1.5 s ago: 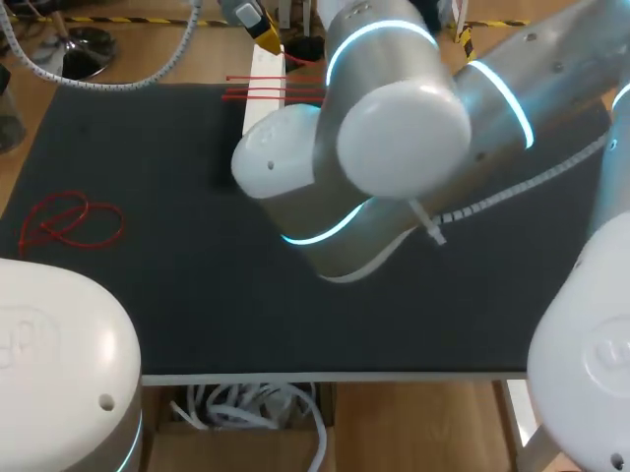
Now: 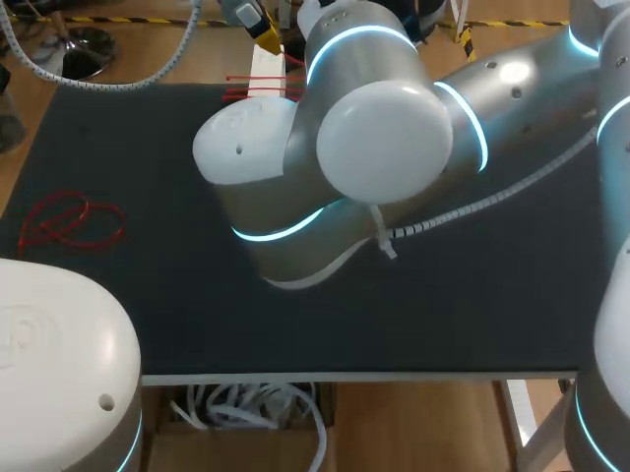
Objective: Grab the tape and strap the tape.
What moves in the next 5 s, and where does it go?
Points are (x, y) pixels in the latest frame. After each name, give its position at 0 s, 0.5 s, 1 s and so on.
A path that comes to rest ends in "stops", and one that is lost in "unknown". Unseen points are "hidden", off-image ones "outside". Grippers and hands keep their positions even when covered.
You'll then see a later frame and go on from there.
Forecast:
robot's right gripper: outside outside outside outside (334, 2) (327, 6) (324, 10) (321, 14) (324, 15) (324, 15) (323, 21)

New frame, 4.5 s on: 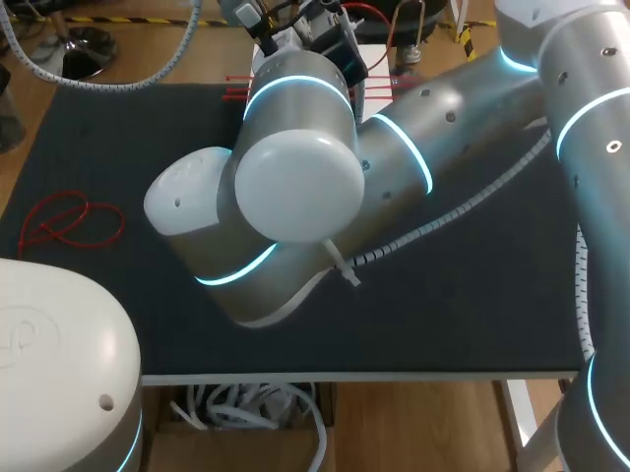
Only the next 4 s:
red cable loop: (335, 41) (333, 43) (332, 45) (329, 46) (329, 45) hidden hidden hidden (141, 136)
robot's left gripper: (273, 41) (274, 41) (273, 41) (273, 41) (273, 41) (273, 41) (274, 41) (211, 72) (84, 124)
robot's right gripper: (324, 15) (323, 21) (315, 26) (310, 27) (319, 27) (360, 7) outside stops

